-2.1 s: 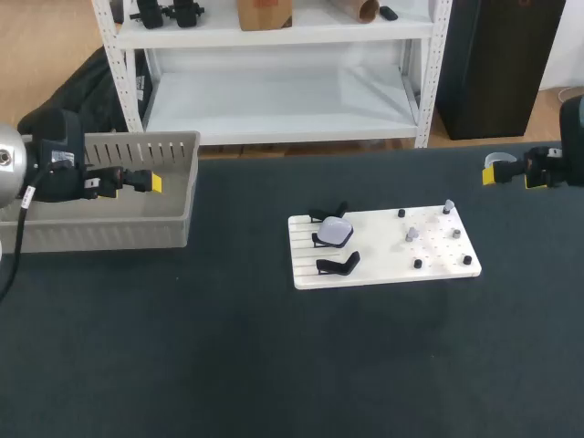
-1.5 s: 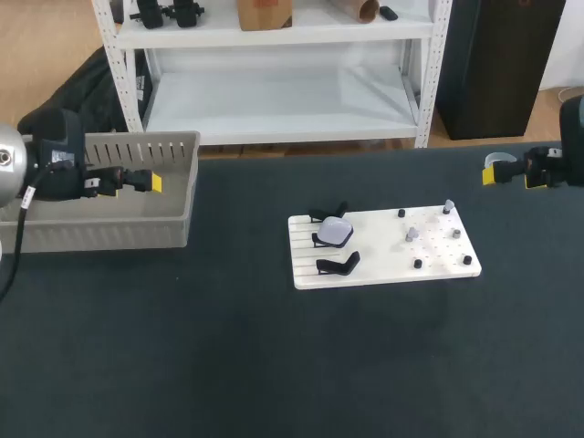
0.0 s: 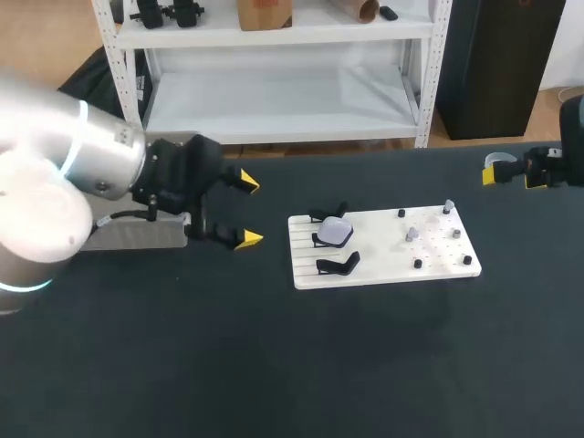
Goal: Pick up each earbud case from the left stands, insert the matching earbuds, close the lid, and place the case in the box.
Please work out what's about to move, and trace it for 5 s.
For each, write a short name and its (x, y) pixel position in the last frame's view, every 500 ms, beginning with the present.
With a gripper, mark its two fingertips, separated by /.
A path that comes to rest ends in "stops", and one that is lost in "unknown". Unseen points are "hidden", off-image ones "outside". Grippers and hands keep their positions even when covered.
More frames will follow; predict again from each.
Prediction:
robot's left gripper: (253, 182)/(256, 230) (265, 189)/(278, 229) (285, 199)/(298, 236) (297, 211)/(308, 247) (295, 211)/(308, 246) (306, 207)/(313, 242) (317, 209)/(323, 242) (326, 213)/(331, 242) (331, 215)/(335, 237) (332, 221)/(334, 234) (334, 225)/(336, 233)

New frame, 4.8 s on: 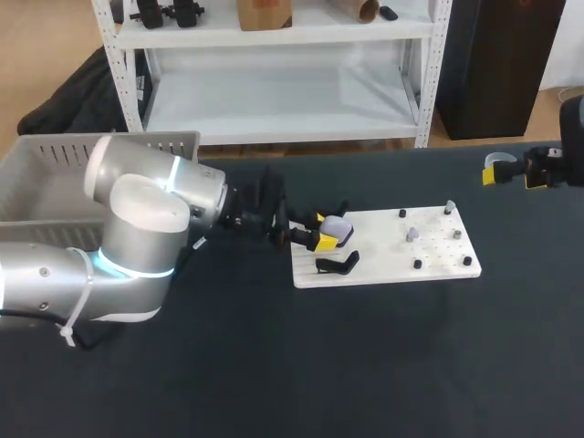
lavender earbud case: (335, 230) (333, 219) (332, 209) (340, 190) (356, 185) (361, 187) (359, 192) (348, 186) (335, 177) (323, 170) (320, 172)
robot's left gripper: (334, 222)/(335, 234) (334, 224)/(335, 232) (330, 213)/(331, 221) (335, 184)/(337, 193) (354, 178)/(357, 187) (360, 180)/(362, 190) (359, 185)/(361, 195) (357, 195)/(358, 205) (334, 170)/(336, 179) (325, 167)/(326, 177) (323, 168)/(324, 178)
robot's right gripper: (490, 171)/(530, 175) (490, 171)/(530, 175) (490, 171)/(530, 175) (445, 177)/(486, 174) (396, 191)/(437, 184) (374, 196)/(415, 190) (376, 194)/(417, 189) (376, 186)/(416, 180) (431, 191)/(472, 176) (445, 190)/(486, 168) (443, 193)/(485, 170)

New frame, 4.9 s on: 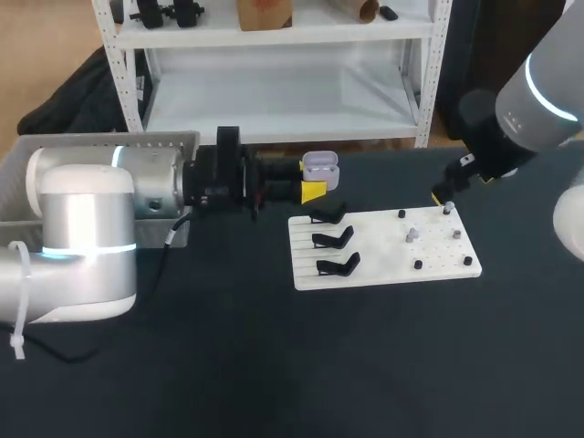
lavender earbud: (449, 206) (449, 206) (449, 206) (449, 206) hidden (449, 206) (449, 206) hidden hidden hidden (449, 193)
robot's right gripper: (443, 193)/(485, 170) (455, 211)/(494, 180) (448, 211)/(484, 183) (441, 215)/(477, 189) (449, 209)/(467, 196) (447, 207)/(467, 196) (447, 207)/(462, 198) (452, 206)/(459, 203) (450, 193)/(458, 190) (445, 191)/(455, 190) (447, 196)/(458, 197)

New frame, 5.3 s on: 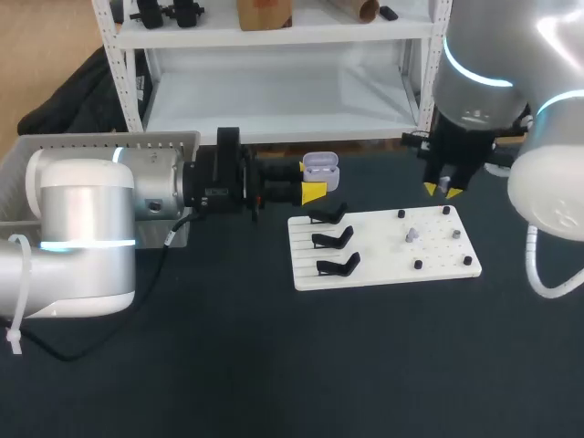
lavender earbud: (444, 184) (423, 185) (416, 185) (414, 184) (399, 172) (383, 172) (380, 171) (356, 158) (340, 153) (333, 155) (330, 158)
robot's right gripper: (440, 184)/(451, 186) (414, 185)/(425, 189) (412, 184)/(422, 187) (412, 184)/(422, 187) (394, 172)/(404, 176) (379, 172)/(390, 176) (377, 171)/(387, 175) (354, 161)/(365, 166) (333, 151)/(344, 153) (322, 153)/(333, 154) (327, 159)/(339, 159)

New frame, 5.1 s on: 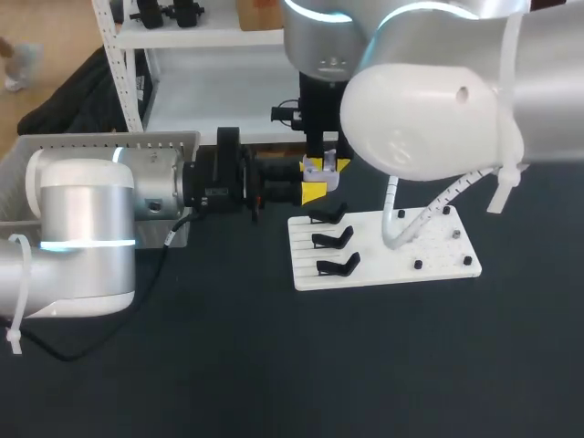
robot's right gripper: (327, 160)/(339, 160) (327, 161)/(339, 162) (325, 160)/(336, 160) (324, 161)/(335, 162) (324, 162)/(335, 163) (326, 166)/(337, 167) (326, 167)/(337, 168) (321, 167)/(339, 169) (349, 182)/(372, 182) (398, 225)/(426, 231) (403, 236)/(427, 243)

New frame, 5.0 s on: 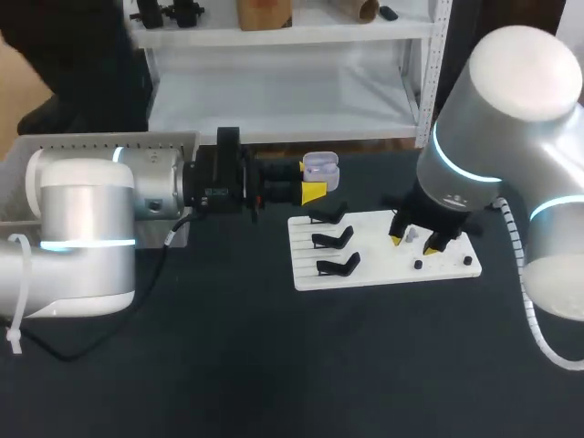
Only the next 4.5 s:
lavender earbud: (412, 234) (412, 234) (412, 234) (412, 234) (412, 232) (411, 227) (410, 221) (396, 205) (361, 173) (326, 141)
robot's right gripper: (403, 236)/(427, 243) (407, 232)/(430, 241) (406, 226)/(427, 233) (407, 225)/(426, 232) (407, 227)/(423, 233) (411, 230)/(421, 233) (409, 226)/(418, 229) (402, 200)/(413, 203) (365, 152)/(377, 153) (316, 128)/(328, 126)

